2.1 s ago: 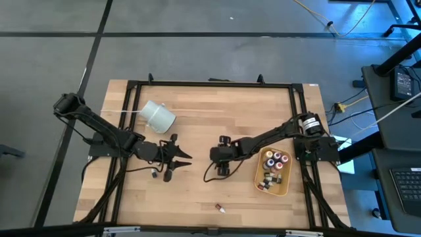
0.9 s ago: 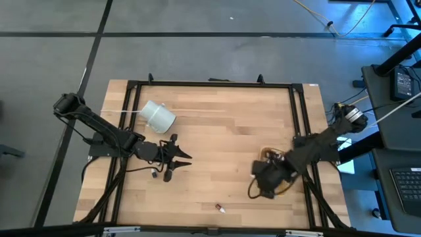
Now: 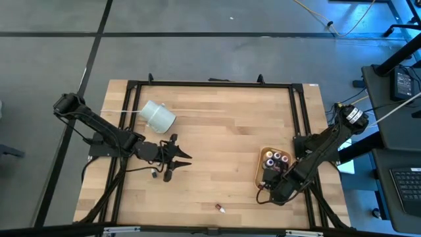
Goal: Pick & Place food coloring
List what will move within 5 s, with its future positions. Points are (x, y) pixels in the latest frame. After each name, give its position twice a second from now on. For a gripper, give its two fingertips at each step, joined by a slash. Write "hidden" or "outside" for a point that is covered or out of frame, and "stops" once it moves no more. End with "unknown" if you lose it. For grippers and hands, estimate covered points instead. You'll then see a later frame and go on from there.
robot's left gripper: (192, 158)/(191, 163) (192, 159)/(191, 163) (192, 159)/(191, 163) (192, 160)/(191, 164) (178, 155)/(180, 158) (164, 154)/(166, 156) (164, 154)/(166, 157) (162, 152)/(167, 159) (158, 155)/(163, 161) (158, 159)/(162, 164) (164, 158)/(165, 160)
robot's right gripper: (269, 187)/(270, 183) (270, 187)/(271, 183) (270, 188)/(272, 181) (260, 181)/(260, 173) (236, 173)/(233, 165) (227, 163)/(225, 156) stops

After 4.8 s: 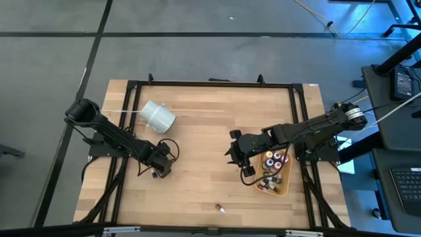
robot's left gripper: (160, 160)/(162, 163) (185, 155)/(186, 158) (214, 151)/(214, 154) (213, 151)/(213, 154) (213, 151)/(213, 154) (209, 148)/(210, 155) (205, 145)/(206, 152) (196, 147)/(196, 155) stops
robot's right gripper: (228, 163)/(226, 155) (228, 163)/(226, 155) (236, 162)/(234, 155) (241, 162)/(240, 155) (241, 162)/(240, 155) (241, 162)/(240, 155) (230, 163)/(228, 155) (215, 156)/(214, 146) (212, 157)/(211, 148) stops

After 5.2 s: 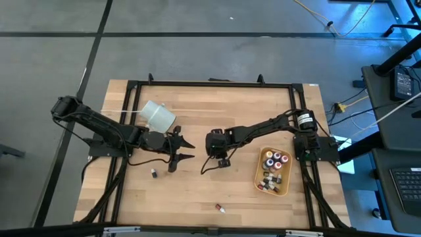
robot's left gripper: (195, 148)/(195, 156) (195, 148)/(195, 156) (195, 148)/(194, 156) (195, 148)/(194, 156) (195, 148)/(194, 156) (195, 148)/(194, 156) (195, 149)/(194, 156) (178, 156)/(177, 163) (165, 163)/(168, 168) (158, 161)/(163, 163) (151, 170)/(158, 171)
robot's right gripper: (214, 155)/(214, 151) (214, 155)/(213, 152) (227, 175)/(226, 172) (261, 183)/(262, 179) (272, 184)/(273, 180) (270, 187)/(271, 183) (272, 188)/(273, 182) (260, 175)/(261, 168) (237, 166)/(237, 159) (233, 158)/(233, 150) (232, 159)/(231, 152)

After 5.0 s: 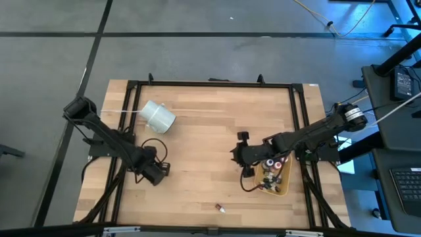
robot's left gripper: (151, 170)/(158, 171) (150, 173)/(156, 173) (151, 173)/(158, 173) (152, 172)/(159, 173) (154, 172)/(158, 173) (165, 167)/(168, 168) (207, 155)/(208, 158) (222, 144)/(223, 147) (222, 150)/(222, 153) stops
robot's right gripper: (232, 159)/(231, 152) (232, 159)/(231, 153) (232, 159)/(231, 153) (232, 159)/(231, 153) (232, 159)/(231, 152) (233, 159)/(232, 152) (248, 167)/(247, 160) (253, 167)/(252, 159) stops

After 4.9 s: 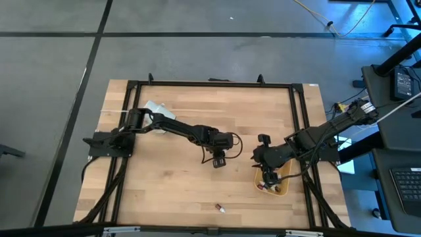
dark teal food coloring bottle: hidden hidden (220, 152) (220, 152) (220, 152) hidden (251, 172) hidden hidden hidden hidden
robot's left gripper: (221, 150)/(222, 155) (215, 150)/(215, 158) (206, 153)/(204, 161) (199, 148)/(197, 156) stops
robot's right gripper: (253, 166)/(252, 159) (245, 170)/(243, 162) (233, 162)/(232, 152) (218, 157)/(219, 146) (220, 156)/(220, 148) (221, 155)/(221, 152) (234, 164)/(234, 161) (267, 183)/(268, 179) (271, 183)/(272, 180) stops

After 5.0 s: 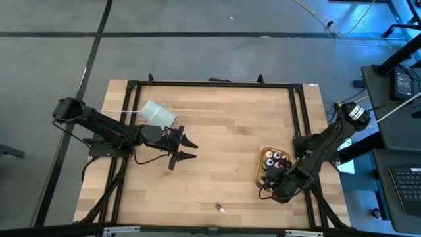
red food coloring bottle: (220, 208) (220, 208) (220, 208) (220, 208) (220, 208) (221, 205) (229, 196) (239, 182) (245, 170) (245, 170) hidden
robot's left gripper: (198, 148)/(197, 156) (201, 162)/(197, 170) (219, 182)/(213, 190) (220, 201)/(215, 208) (220, 203)/(216, 209) (220, 203)/(218, 208) (221, 199)/(220, 203) (235, 180)/(235, 184) (242, 167)/(241, 171) (242, 167)/(242, 171) (235, 165)/(234, 169)
robot's right gripper: (272, 186)/(273, 180) (262, 182)/(264, 174) (261, 180)/(262, 173) (260, 180)/(261, 172) (259, 180)/(261, 173) (259, 180)/(261, 173) (259, 181)/(261, 173) (251, 184)/(251, 176) (245, 176)/(244, 167) (245, 173)/(244, 169) (249, 171)/(249, 168)

